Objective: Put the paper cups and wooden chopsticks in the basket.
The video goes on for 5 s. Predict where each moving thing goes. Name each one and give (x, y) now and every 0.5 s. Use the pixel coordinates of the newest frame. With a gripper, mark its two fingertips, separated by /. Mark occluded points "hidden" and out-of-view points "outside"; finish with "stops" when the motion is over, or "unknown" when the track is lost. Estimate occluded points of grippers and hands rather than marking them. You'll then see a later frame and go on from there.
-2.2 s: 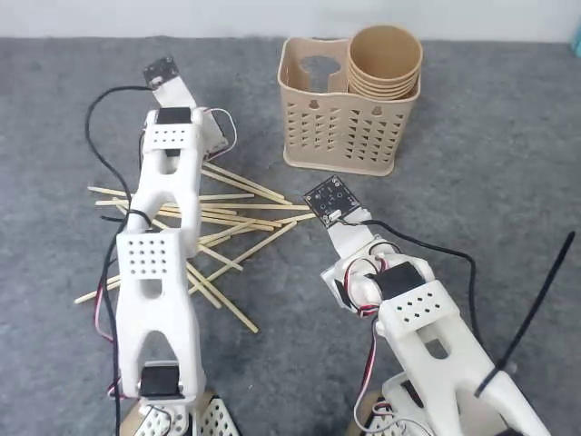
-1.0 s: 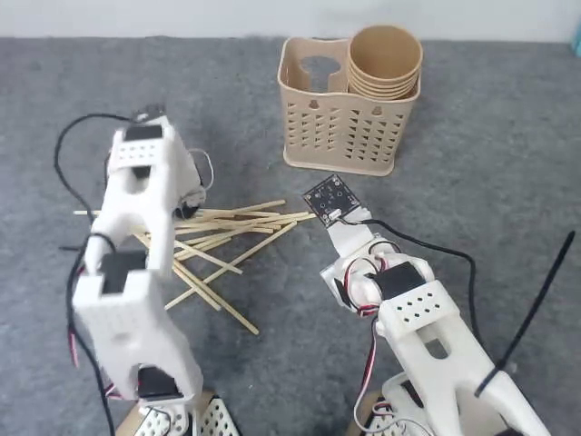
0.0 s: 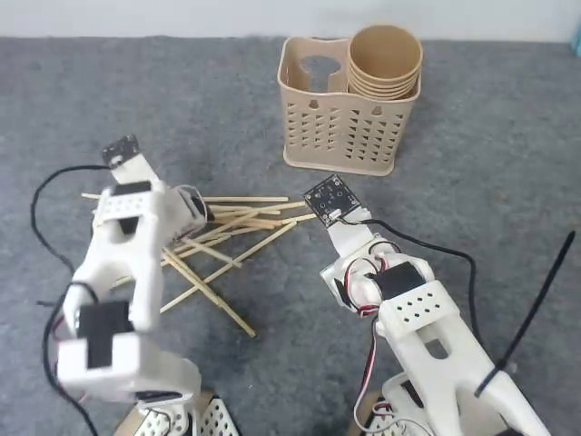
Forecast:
wooden chopstick: (201, 221) (200, 219) (191, 216) (172, 201) (168, 134) (170, 66) (240, 11) (296, 18) (334, 57) (343, 66) (343, 66)
wooden chopstick: (189, 243) (189, 243) (183, 235) (175, 220) (189, 208) (206, 187) (227, 147) (231, 139) stops
wooden chopstick: (180, 207) (182, 203) (184, 191) (189, 170) (190, 169) (194, 164) stops
wooden chopstick: (215, 199) (215, 197) (215, 193) (216, 186) stops
wooden chopstick: (208, 209) (209, 205) (210, 200) (212, 194) stops
wooden chopstick: (176, 236) (181, 225) (189, 222) (193, 229) stops
wooden chopstick: (208, 218) (208, 215) (196, 220) (177, 219) (151, 205) (137, 246) (140, 248) stops
wooden chopstick: (164, 257) (148, 281) (125, 309) (121, 315) stops
wooden chopstick: (199, 283) (201, 282) (191, 293) (171, 318) (171, 323) stops
left gripper: (162, 238)/(211, 216) (164, 231)/(206, 207) (166, 223)/(190, 209) (166, 203)/(179, 196) (161, 135)/(175, 128) (164, 64)/(175, 58) (230, 11)/(244, 10) (287, 0)/(300, 0) (257, 4)/(311, 6) (82, 71)/(129, 56) outside
right gripper: (334, 271)/(345, 263) (334, 271)/(345, 263) (334, 271)/(345, 263) (334, 271)/(345, 263) (334, 271)/(345, 263) (334, 271)/(345, 263) (334, 271)/(345, 263) (334, 271)/(345, 263) (334, 271)/(345, 263) (323, 262)/(338, 253) (275, 227)/(296, 214)

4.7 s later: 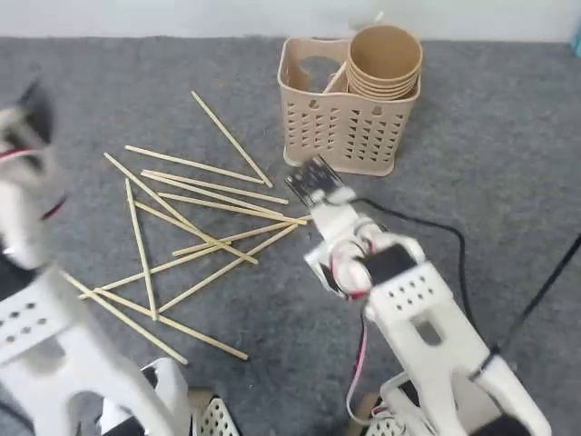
wooden chopstick: (231, 139) (231, 139) (231, 139) (231, 141) (223, 146) (217, 121) (265, 94) (313, 67) (323, 35) (315, 22) (306, 40)
right gripper: (318, 257)/(334, 247) (261, 210)/(282, 197) (225, 169)/(249, 153) (239, 169)/(258, 156) (242, 163)/(251, 158) (239, 142)/(248, 137) (279, 112)/(290, 108) (319, 82)/(331, 79) (318, 39)/(331, 36) (307, 18)/(318, 16) (305, 25)/(326, 20)

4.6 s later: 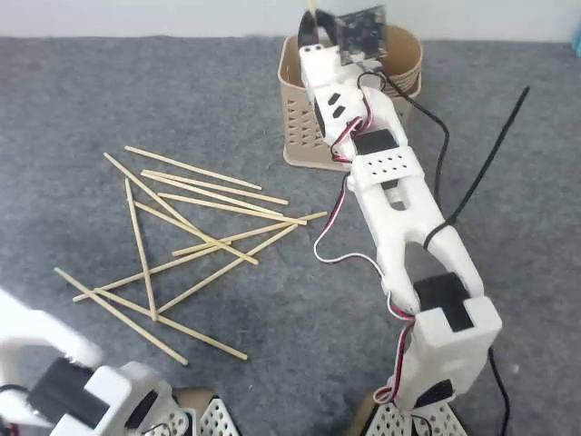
wooden chopstick: (314, 18) (304, 45) (293, 73) (292, 79) stops
wooden chopstick: (153, 271) (153, 271) (153, 271) (153, 271) (153, 271) (131, 300) (107, 318) (98, 257) (93, 136) (169, 19) (282, 3)
wooden chopstick: (121, 315) (121, 315) (121, 315) (116, 321) (112, 328) (127, 338) (143, 340) (147, 306) (141, 317) (141, 322) (141, 322)
wooden chopstick: (171, 323) (171, 323) (171, 323) (171, 323) (171, 323) (165, 358) (157, 379) (149, 324) (148, 329) (146, 334) (146, 334)
left gripper: outside outside (50, 291)/(88, 262) (56, 299)/(88, 274) (62, 309)/(86, 288) (67, 308)/(84, 293) (70, 297)/(81, 288) (57, 240)/(67, 232) (62, 113)/(73, 105) (150, 5)/(163, 1) (272, 0)/(285, 0)
right gripper: (308, 11)/(319, 9) (305, 29)/(327, 23) (302, 47)/(336, 36) (310, 59)/(346, 50) (320, 67)/(354, 61) (325, 71)/(359, 65) (334, 83)/(369, 79) (345, 143)/(380, 136) (319, 233)/(353, 223) (301, 262)/(334, 249) (301, 262)/(334, 249)

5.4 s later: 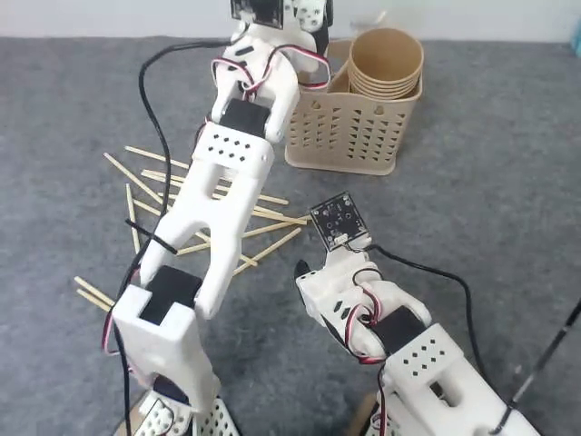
wooden chopstick: (138, 257) (138, 257) (138, 257) (138, 257) (138, 257) (133, 260) (125, 264) (112, 277) (123, 213) (144, 142) (185, 128)
wooden chopstick: (316, 9) (341, 62) (342, 62) (342, 62) (342, 62) (342, 62) (342, 62) (342, 62) (342, 62) (342, 62) hidden
wooden chopstick: (141, 322) (141, 322) (141, 322) (141, 322) (141, 322) (141, 323) (142, 326) (148, 318) (163, 263) (186, 196) (230, 132)
wooden chopstick: (146, 334) (146, 334) (146, 334) (146, 334) (146, 334) (146, 333) (145, 332) (156, 326) (160, 260) (161, 203) (155, 241)
left gripper: (307, 0)/(320, 0) (286, 0)/(347, 0) (32, 23)/(109, 16) outside outside outside outside outside outside outside outside
right gripper: (301, 262)/(334, 249) (301, 262)/(334, 249) (281, 282)/(310, 263) (223, 298)/(247, 276) (156, 319)/(177, 295) (133, 325)/(149, 302) (123, 321)/(135, 303) (122, 302)/(129, 293) (138, 236)/(145, 229) (164, 164)/(173, 158) (215, 114)/(227, 108)

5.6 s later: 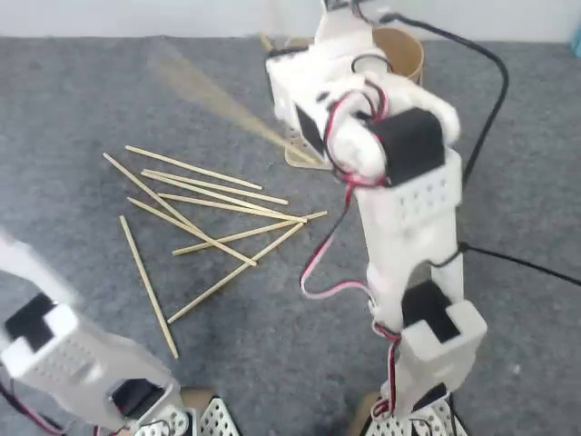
wooden chopstick: (234, 111) (212, 103) (189, 95) (171, 89) stops
wooden chopstick: (283, 54) (262, 88) (242, 121) (225, 147) (225, 147) (225, 147) (225, 147) (225, 147) (224, 154) (223, 163) (223, 163)
left gripper: outside outside outside (58, 154)/(102, 132) (97, 91)/(138, 74) (133, 78)/(171, 61) (153, 86)/(188, 72) (164, 105)/(195, 97) (162, 130)/(188, 126) (147, 148)/(168, 144) (108, 155)/(128, 149)
right gripper: (276, 53)/(290, 48) (283, 69)/(297, 65) (290, 85)/(303, 81) (300, 103)/(313, 99) (323, 134)/(336, 130) (347, 188)/(361, 183) (340, 229)/(353, 224) (328, 249)/(341, 242) (327, 252)/(339, 245) (324, 259)/(336, 251) (300, 272)/(312, 263)

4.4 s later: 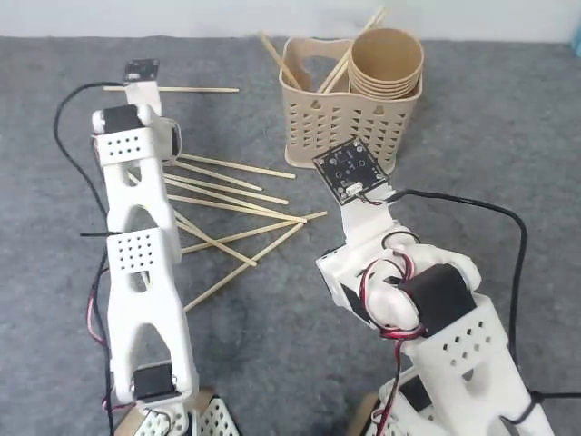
wooden chopstick: (212, 194) (212, 194) (212, 194) (212, 194) (212, 195) (212, 198) (210, 180) (218, 80) (288, 20) (318, 5) (337, 14)
wooden chopstick: (232, 208) (232, 208) (232, 208) (232, 208) (232, 208) (231, 208) (224, 192) (231, 101) (291, 32) (317, 17) (334, 38)
left gripper: (154, 147)/(176, 144) (116, 153)/(136, 147) (54, 182)/(73, 174) (0, 216)/(14, 205) outside outside outside outside outside outside outside
right gripper: (328, 254)/(340, 247) (308, 277)/(320, 269) (264, 251)/(280, 239) (224, 225)/(243, 210) (209, 211)/(228, 195) (213, 211)/(228, 198) (214, 188)/(222, 182) (218, 82)/(230, 76) (279, 7)/(292, 5) (315, 0)/(328, 0) (334, 0)/(347, 0)

